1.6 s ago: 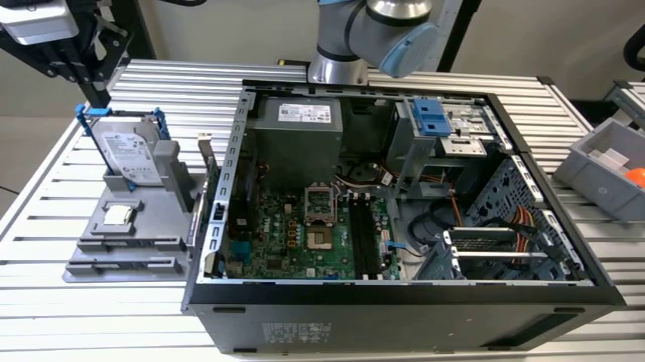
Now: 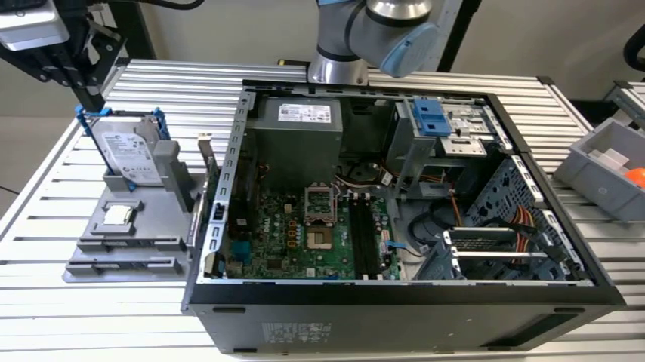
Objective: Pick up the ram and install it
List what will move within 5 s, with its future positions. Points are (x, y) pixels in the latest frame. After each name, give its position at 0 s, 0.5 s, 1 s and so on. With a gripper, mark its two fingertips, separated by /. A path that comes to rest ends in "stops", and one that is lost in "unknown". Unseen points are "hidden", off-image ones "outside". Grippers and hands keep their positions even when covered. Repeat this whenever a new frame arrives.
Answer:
gripper: (96, 106)/(96, 106) (96, 108)/(96, 108) (95, 110)/(95, 110) (93, 113)/(93, 113) (92, 115)/(92, 115) (91, 117)/(91, 117) (89, 120)/(89, 120) (88, 123)/(88, 123) (86, 126)/(86, 126) (84, 129)/(84, 129) (83, 132)/(83, 132)

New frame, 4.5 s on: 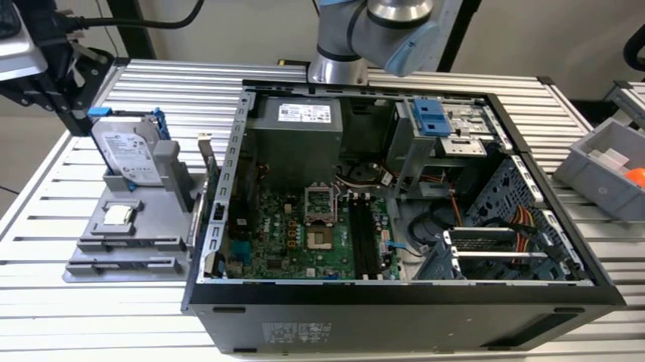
gripper: (84, 129)/(84, 129) (83, 132)/(83, 132) (81, 134)/(81, 134) (79, 137)/(79, 137) (78, 140)/(78, 140) (76, 143)/(76, 143) (74, 146)/(74, 146) (73, 149)/(73, 149) (71, 151)/(71, 151) (70, 154)/(70, 154) (68, 158)/(68, 158)

